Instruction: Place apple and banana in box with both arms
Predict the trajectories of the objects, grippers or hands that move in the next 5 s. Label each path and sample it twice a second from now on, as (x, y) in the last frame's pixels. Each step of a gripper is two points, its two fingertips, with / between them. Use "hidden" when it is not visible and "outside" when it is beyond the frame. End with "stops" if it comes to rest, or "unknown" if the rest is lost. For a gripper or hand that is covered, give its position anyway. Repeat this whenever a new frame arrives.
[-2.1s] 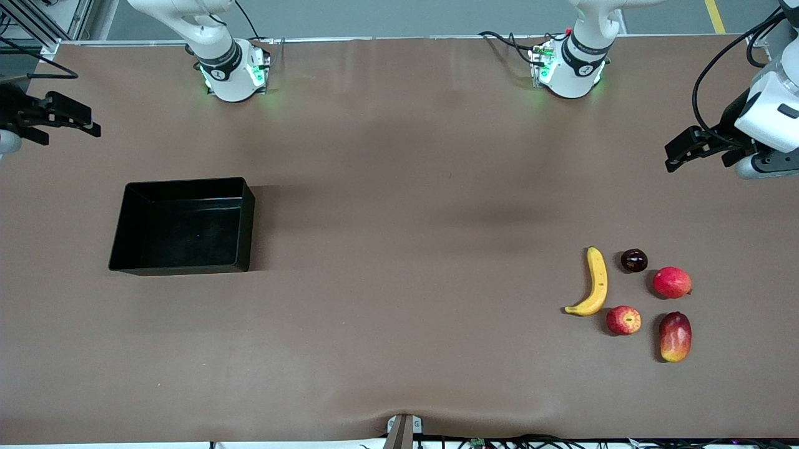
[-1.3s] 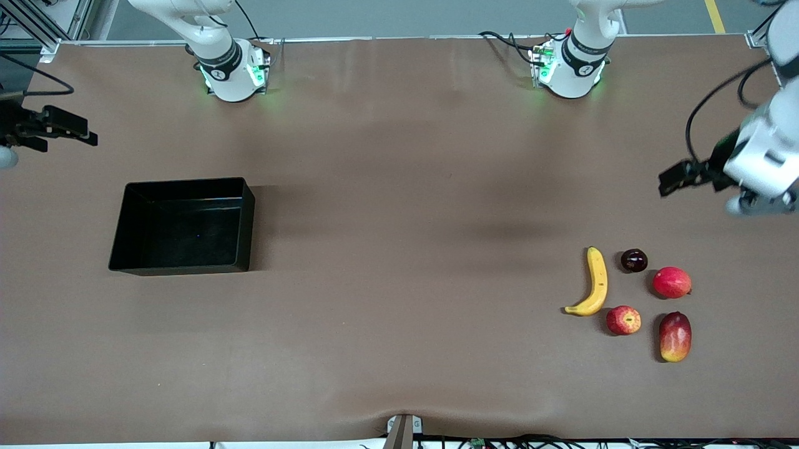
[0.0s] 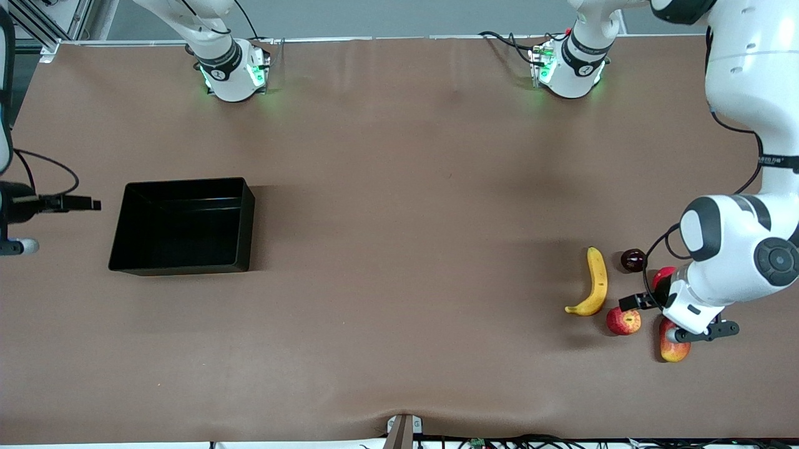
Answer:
black box: (182, 226) (182, 226) (182, 226) (181, 226) (185, 218) (208, 209) (266, 212) (338, 223) (403, 233) (415, 236) (415, 236)
red apple: (623, 321) (623, 321) (627, 321) (634, 326) (648, 311) (644, 294) (604, 273) (547, 251) (493, 231) (472, 226) hidden
robot's left gripper: (622, 309)/(657, 303) (614, 324)/(648, 318) (614, 324)/(637, 321) (623, 330)/(646, 326) (638, 314)/(665, 311) (634, 297)/(663, 296) (588, 274)/(617, 272) (527, 249)/(556, 247) (482, 229)/(510, 224) (458, 225)/(484, 219) (431, 227)/(454, 222)
robot's right gripper: (63, 207)/(99, 205) (79, 230)/(113, 229) (103, 231)/(122, 230) (121, 230)/(123, 230) (122, 221)/(124, 221) (140, 211)/(142, 211) (205, 206)/(207, 206) (287, 213)/(289, 213) (341, 224)/(343, 224) (349, 227)/(362, 228) (291, 206)/(328, 210)

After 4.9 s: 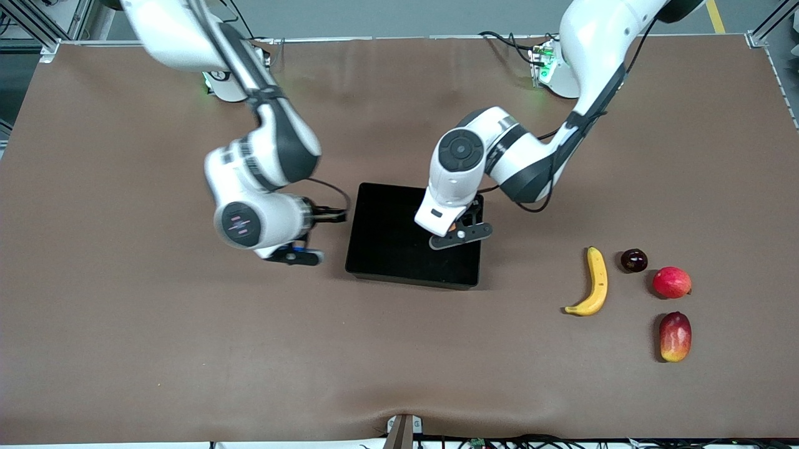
yellow banana: (593, 283) (593, 283) (593, 283) (593, 283) (593, 283) (593, 283) (593, 283) (578, 286) (527, 266) (447, 243) (404, 238)
robot's left gripper: (431, 227)/(454, 221) (432, 227)/(453, 222) (431, 228)/(456, 222) (446, 246)/(481, 237) (537, 272)/(576, 270) (579, 279)/(616, 283) (585, 285)/(608, 289) (577, 288)/(590, 291) (528, 266)/(543, 268) (448, 245)/(463, 246) (400, 237)/(413, 238)
robot's right gripper: (304, 210)/(339, 212) (227, 201)/(265, 209) (170, 216)/(208, 228) (151, 211)/(196, 217) (79, 163)/(128, 171) (55, 151)/(103, 156) (47, 144)/(96, 144) (43, 151)/(92, 151) (46, 152)/(95, 151) (51, 149)/(99, 148) (57, 148)/(105, 146)

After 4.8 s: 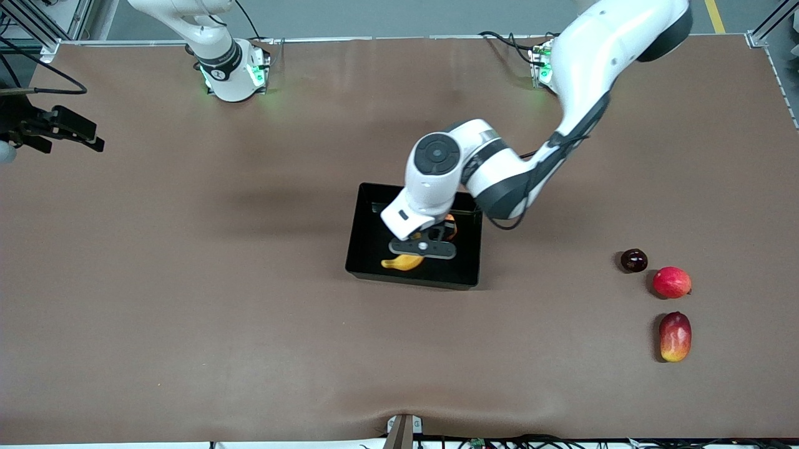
yellow banana: (411, 238) (396, 237) stops
robot's left gripper: (413, 238)/(427, 240) (397, 238)/(409, 240) (396, 239)/(407, 240) (396, 252)/(427, 255) (482, 258)/(528, 249) (589, 239)/(641, 229) (648, 210)/(701, 200) (660, 187)/(715, 179) (675, 171)/(730, 166) (673, 162)/(728, 159) (670, 158)/(724, 155)

